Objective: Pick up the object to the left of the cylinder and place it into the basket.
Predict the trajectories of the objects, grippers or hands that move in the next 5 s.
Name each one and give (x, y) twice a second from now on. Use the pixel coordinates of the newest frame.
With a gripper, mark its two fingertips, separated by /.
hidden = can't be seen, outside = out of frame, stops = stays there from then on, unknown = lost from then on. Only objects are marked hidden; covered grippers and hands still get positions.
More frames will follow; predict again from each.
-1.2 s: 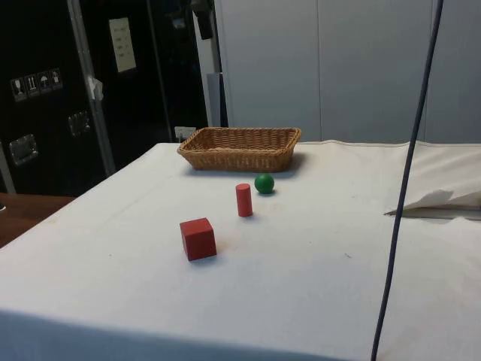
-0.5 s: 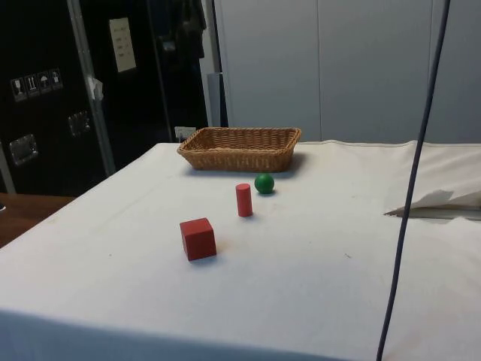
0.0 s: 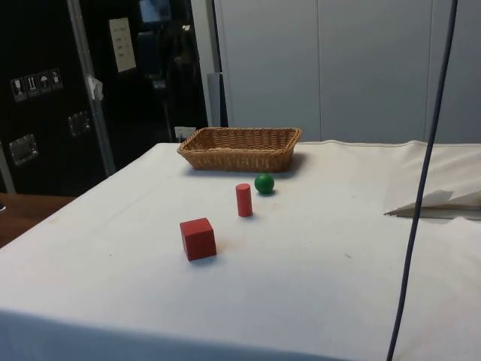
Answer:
red cube: (198, 239) (198, 239) (198, 239) (198, 239) (198, 239) (199, 239) (204, 237) (205, 233) (199, 212) (194, 181) (193, 153)
robot gripper: (164, 104)/(189, 87) (161, 142)/(188, 124) (166, 171)/(195, 151) (169, 197)/(200, 174) (174, 220)/(207, 195) (178, 236)/(214, 211) (188, 243)/(216, 220) (191, 243)/(214, 222) (185, 222)/(208, 200) (180, 190)/(203, 169) (180, 162)/(203, 143)

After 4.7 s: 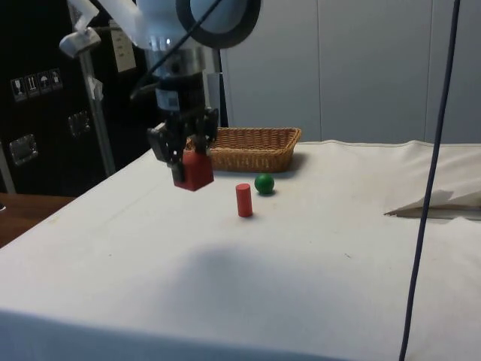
red cube: (192, 170) (194, 144) (200, 129) (207, 123) (214, 117) (220, 112) (225, 112) (229, 116) (233, 126) (234, 135) (234, 144)
robot gripper: (179, 180)/(202, 159) (181, 153)/(203, 135) (189, 137)/(209, 120) (197, 130)/(215, 114) (205, 123)/(221, 108) (212, 118)/(227, 103) (216, 119)/(232, 104) (221, 122)/(236, 108) (225, 133)/(240, 119) (224, 140)/(241, 126) (222, 146)/(243, 134)

